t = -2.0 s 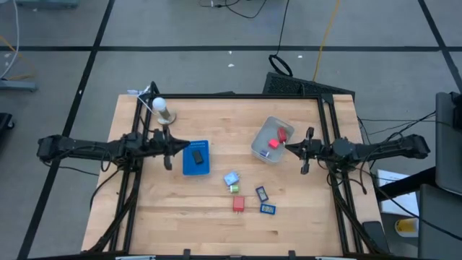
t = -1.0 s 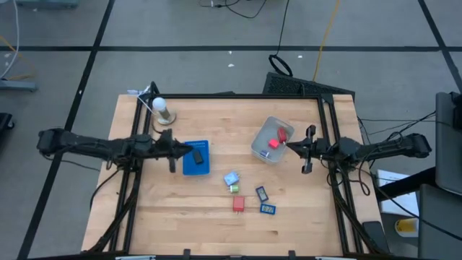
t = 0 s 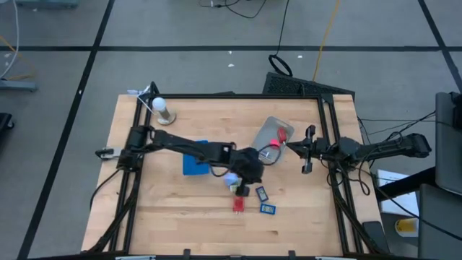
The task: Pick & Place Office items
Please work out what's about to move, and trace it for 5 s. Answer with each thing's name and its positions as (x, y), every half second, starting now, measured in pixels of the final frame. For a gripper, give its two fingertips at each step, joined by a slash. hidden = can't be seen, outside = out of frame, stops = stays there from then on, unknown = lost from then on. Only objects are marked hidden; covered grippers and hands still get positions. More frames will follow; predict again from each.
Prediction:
dark blue rectangular sharpener: (261, 194) (261, 194) (261, 194) (261, 194) (262, 193) (263, 193) (263, 190) (248, 189) (223, 183) (206, 172) (198, 163)
robot's left gripper: (261, 180)/(261, 181) (271, 188)/(268, 195) (266, 182)/(258, 194) (267, 187)/(257, 197) (266, 188)/(259, 197) (264, 190)/(259, 195) (264, 186)/(260, 191) (249, 184)/(244, 189) (224, 178)/(219, 184) (205, 167)/(202, 174) (193, 151)/(193, 159)

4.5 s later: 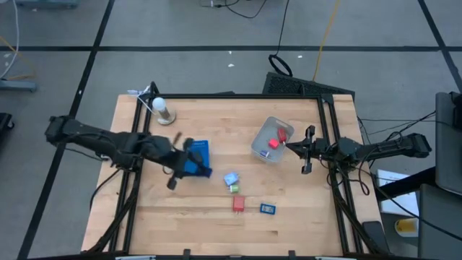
dark blue rectangular sharpener: (206, 172) (198, 163) (191, 155) (189, 153) (191, 143) (191, 141) (196, 149) (198, 153) (198, 155) stops
robot's left gripper: (205, 167)/(202, 174) (193, 151)/(193, 159) (190, 150)/(191, 156) (190, 149)/(191, 156) (190, 141)/(191, 148) (188, 138)/(190, 145) (196, 149)/(198, 155) (198, 154)/(200, 159) (197, 154)/(199, 159) (197, 154)/(200, 162) (198, 154)/(201, 165)

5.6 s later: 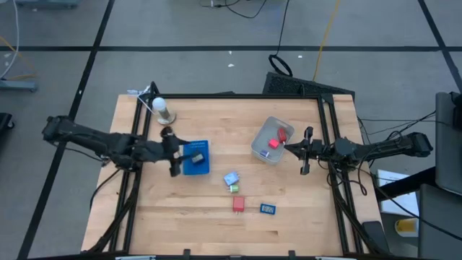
robot's left gripper: (191, 143)/(194, 154) (186, 143)/(186, 144) (177, 138)/(177, 138) (180, 143)/(180, 143) (182, 145)/(182, 145) stops
robot's right gripper: (285, 146)/(285, 146) (285, 146)/(285, 146) (285, 146)/(285, 146) (285, 146)/(285, 146) (285, 146)/(285, 146) (285, 147)/(285, 147) (281, 156)/(281, 156) (271, 159)/(271, 159) (254, 164)/(254, 161) (240, 167)/(239, 158) (236, 176)/(232, 164)

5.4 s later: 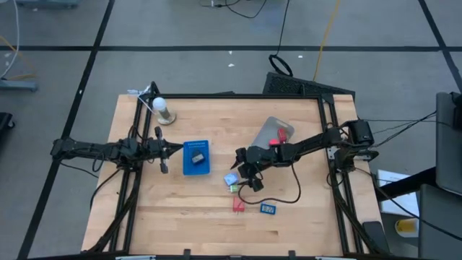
light blue plug adapter: (231, 178) (231, 178) (230, 178) (230, 178) (231, 177) (240, 169) (270, 154) (284, 150) (283, 142) (279, 132) (276, 133)
robot's right gripper: (236, 183)/(230, 168) (233, 183)/(227, 169) (234, 184)/(227, 171) (233, 183)/(227, 170) (232, 181)/(228, 173) (238, 172)/(235, 163) (274, 159)/(272, 148) (288, 156)/(286, 146) (284, 144)/(285, 134) (276, 136)/(279, 128) (274, 138)/(278, 130)

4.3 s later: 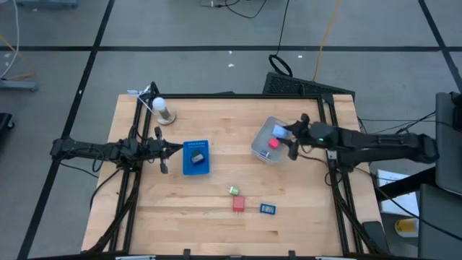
light blue plug adapter: (280, 132) (277, 133) (274, 133) (270, 132) stops
robot's right gripper: (278, 136)/(281, 127) (274, 138)/(277, 130) (273, 139)/(277, 129) (273, 135)/(278, 122) (292, 135)/(292, 133) (292, 141)/(292, 141) (288, 147)/(288, 147) (288, 147)/(288, 147) (288, 147)/(288, 147) (288, 146)/(288, 146) (287, 143)/(287, 143)

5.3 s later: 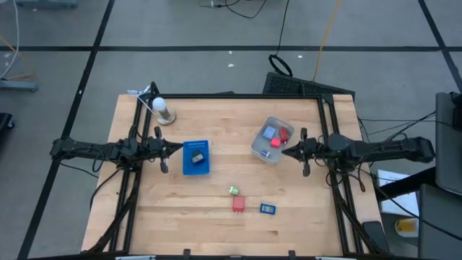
blue rectangular sharpener: (268, 209) (268, 209) (268, 209) (268, 209) (268, 209) (268, 208) (267, 205) (267, 196) (261, 179) (250, 161) (245, 149)
robot's left gripper: (183, 145)/(183, 146) (183, 145)/(183, 146) (183, 145)/(183, 146) (183, 145)/(183, 146) (183, 145)/(183, 146) (183, 145)/(183, 146) (183, 145)/(183, 146) (183, 145)/(183, 146) (182, 145)/(183, 146) (191, 145)/(192, 148) (212, 145)/(212, 160)
robot's right gripper: (283, 150)/(283, 150) (278, 180)/(278, 180) (280, 206)/(279, 203) (274, 215)/(273, 197) (273, 218)/(271, 201) (270, 209)/(270, 192) (278, 198)/(279, 187) (275, 197)/(275, 190) (263, 182)/(263, 174) (250, 158)/(251, 150) (246, 151)/(247, 144)

